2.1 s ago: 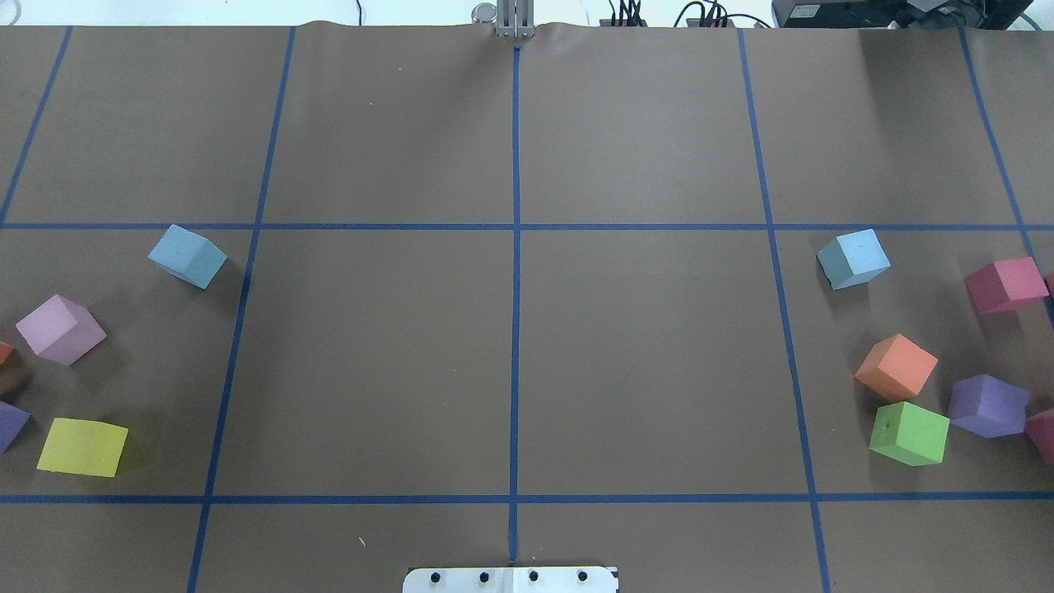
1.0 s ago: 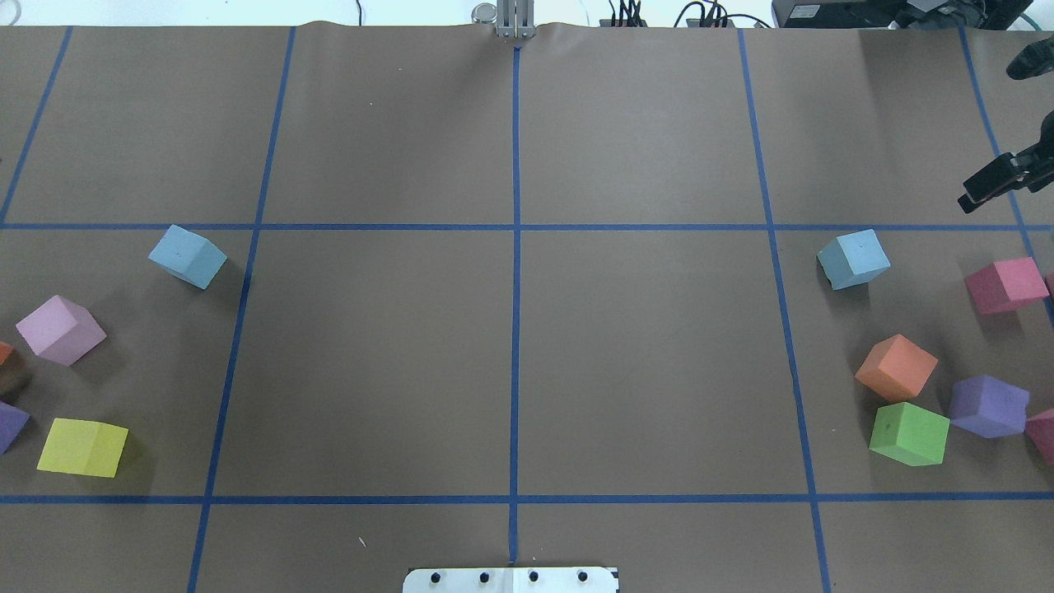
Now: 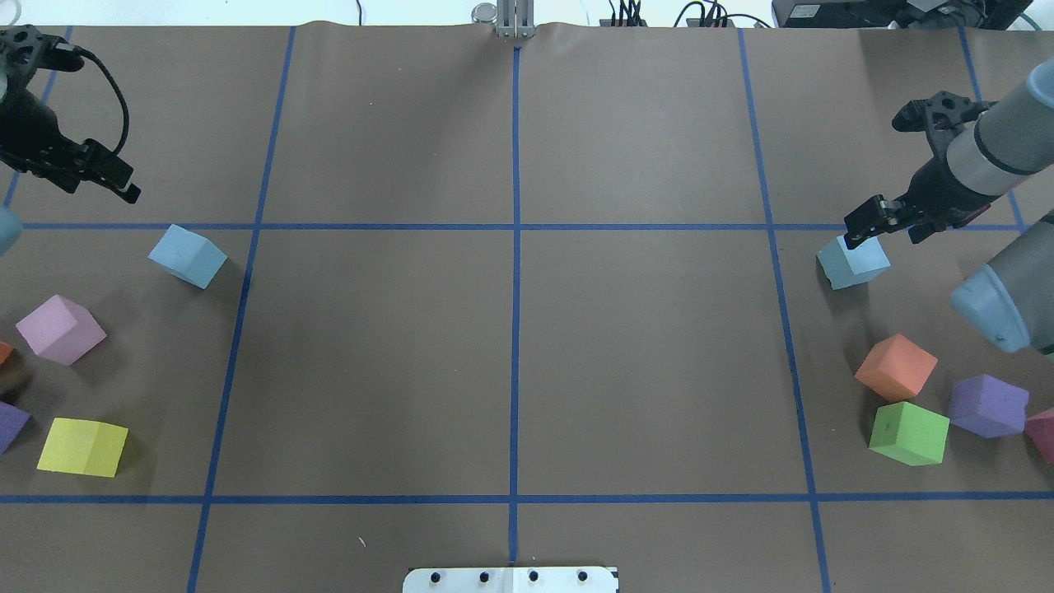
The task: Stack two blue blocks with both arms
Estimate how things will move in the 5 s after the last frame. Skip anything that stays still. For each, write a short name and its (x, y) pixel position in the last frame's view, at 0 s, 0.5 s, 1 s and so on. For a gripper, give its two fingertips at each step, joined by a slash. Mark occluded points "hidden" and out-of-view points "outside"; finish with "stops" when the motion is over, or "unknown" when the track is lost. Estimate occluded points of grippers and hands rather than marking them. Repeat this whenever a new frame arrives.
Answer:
light blue block: (853, 259) (853, 259) (853, 259) (853, 259) (853, 259) (849, 259) (845, 260) (841, 260) (787, 244) (731, 230) (639, 251)
robot's left gripper: (76, 187)/(133, 198) (84, 192)/(139, 203) (83, 193)/(139, 204) (84, 194)/(139, 204) (84, 196)/(140, 206) (85, 196)/(141, 206) (85, 196)/(141, 206) (89, 198)/(145, 208) (104, 198)/(158, 212) (140, 204)/(193, 217) (153, 210)/(203, 225)
robot's right gripper: (849, 242)/(909, 236) (833, 239)/(890, 232) (826, 246)/(882, 235) (827, 249)/(882, 236) (828, 250)/(880, 237) (822, 254)/(871, 243) (819, 257)/(860, 248) (817, 254)/(850, 246) (779, 227)/(813, 220) (702, 221)/(740, 220) (619, 238)/(660, 242)

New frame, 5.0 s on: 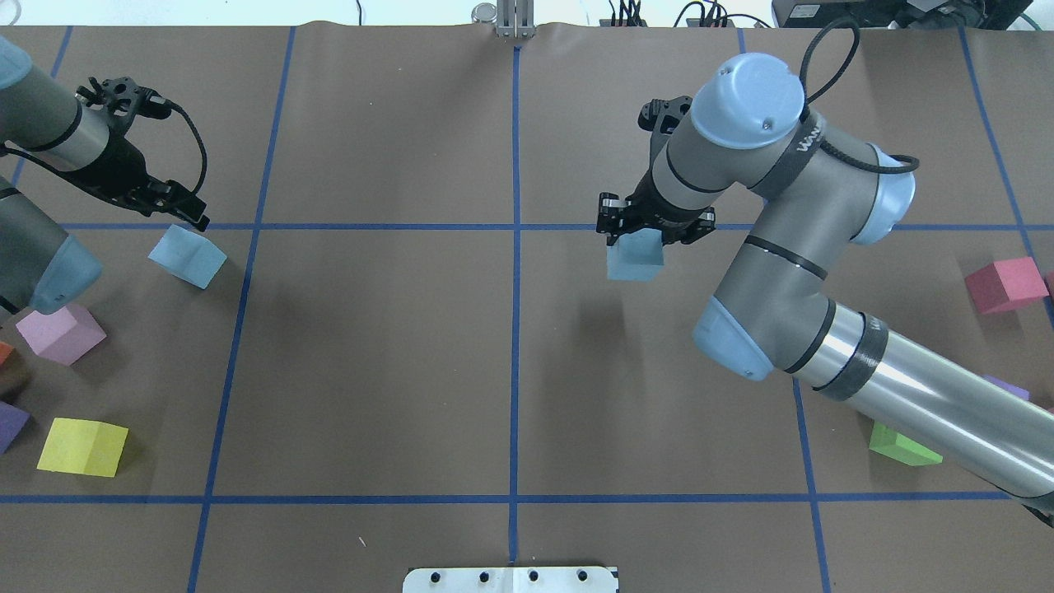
light blue block: (634, 252) (597, 275) (584, 298) (572, 323) (563, 345) (542, 352) (521, 353) (521, 343) (522, 332) (522, 323) (522, 323)
light blue block: (188, 255) (188, 255) (188, 255) (188, 255) (188, 255) (196, 256) (207, 256) (220, 248) (232, 240) (247, 230) (311, 208)
robot's left gripper: (153, 211)/(203, 225) (160, 217)/(210, 233) (163, 224)/(212, 240) (162, 233)/(207, 248) (168, 245)/(211, 259) (182, 250)/(215, 260) (194, 250)/(228, 257) (201, 247)/(235, 252) (210, 241)/(245, 244) (232, 224)/(269, 226) (294, 201)/(333, 200)
robot's right gripper: (615, 239)/(656, 244) (573, 261)/(613, 269) (563, 283)/(604, 290) (550, 309)/(593, 316) (542, 332)/(584, 338) (526, 347)/(569, 353) (501, 341)/(544, 347) (497, 335)/(544, 341) (488, 325)/(547, 333) (506, 291)/(571, 299) (593, 243)/(660, 246)

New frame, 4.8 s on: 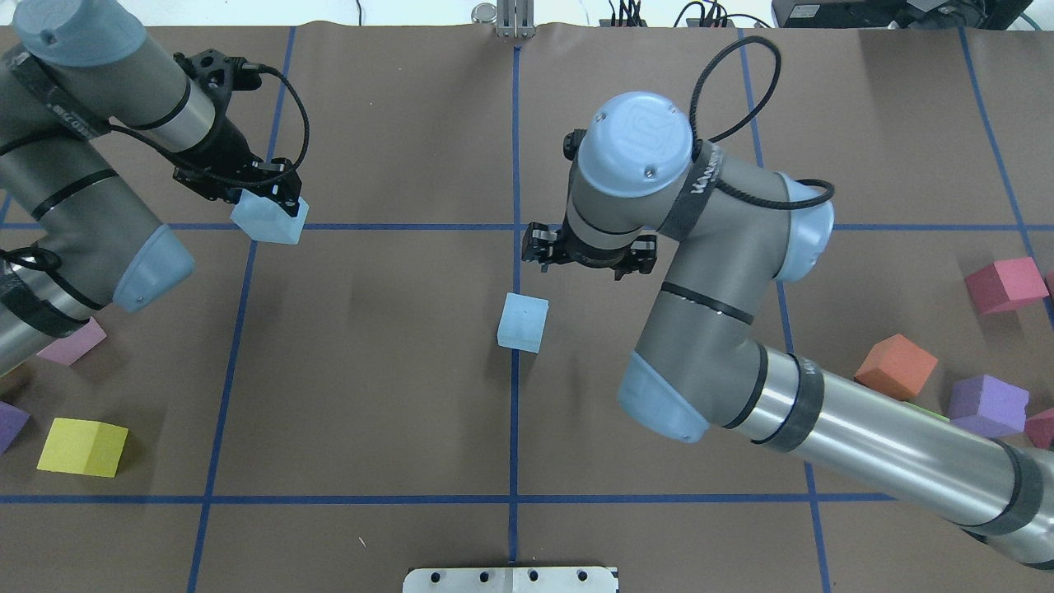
light blue block: (270, 214) (353, 206) (434, 220) (479, 238) (501, 249) (509, 274) (518, 298) (519, 308) (520, 315) stops
robot's left gripper: (258, 209)/(296, 211) (337, 201)/(377, 199) (414, 214)/(454, 212) (464, 233)/(505, 230) (483, 241)/(523, 240) (492, 267)/(533, 266) (496, 291)/(537, 291) (498, 302)/(538, 301) (500, 310)/(540, 310) (501, 310)/(542, 310) (492, 307)/(557, 307)
robot's right gripper: (548, 266)/(615, 272) (628, 229)/(694, 228) (675, 218)/(740, 211) (680, 216)/(746, 210) stops

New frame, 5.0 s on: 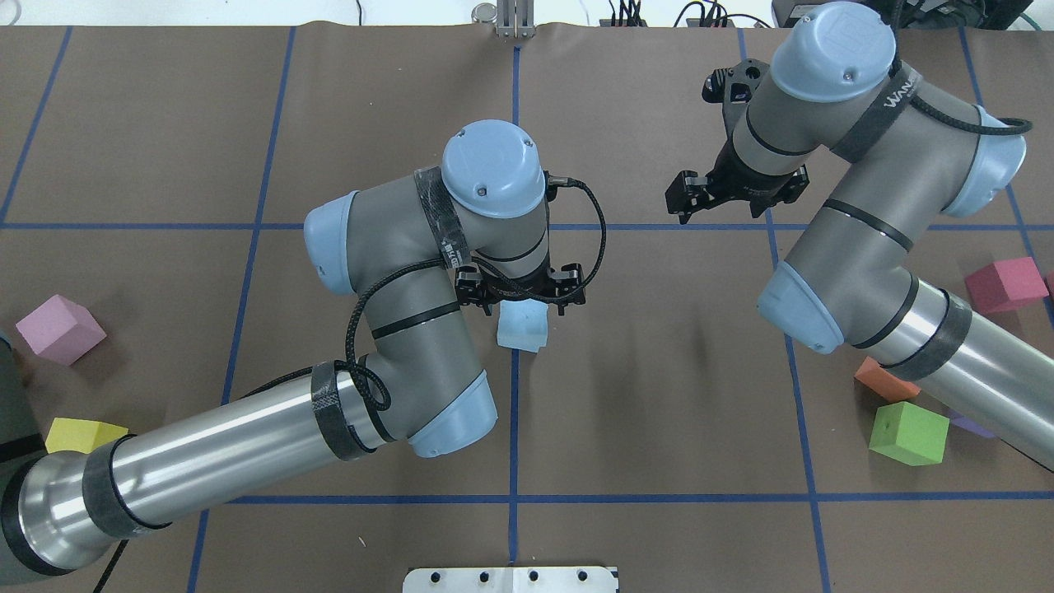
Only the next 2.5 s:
robot's left gripper: (492, 307)/(557, 307) (478, 284)/(546, 284) (388, 204)/(459, 212) (185, 98)/(255, 117) outside outside
robot's right gripper: (684, 218)/(750, 211) (691, 205)/(757, 198) (748, 142)/(816, 131) (875, 125)/(946, 114) (1045, 162)/outside outside

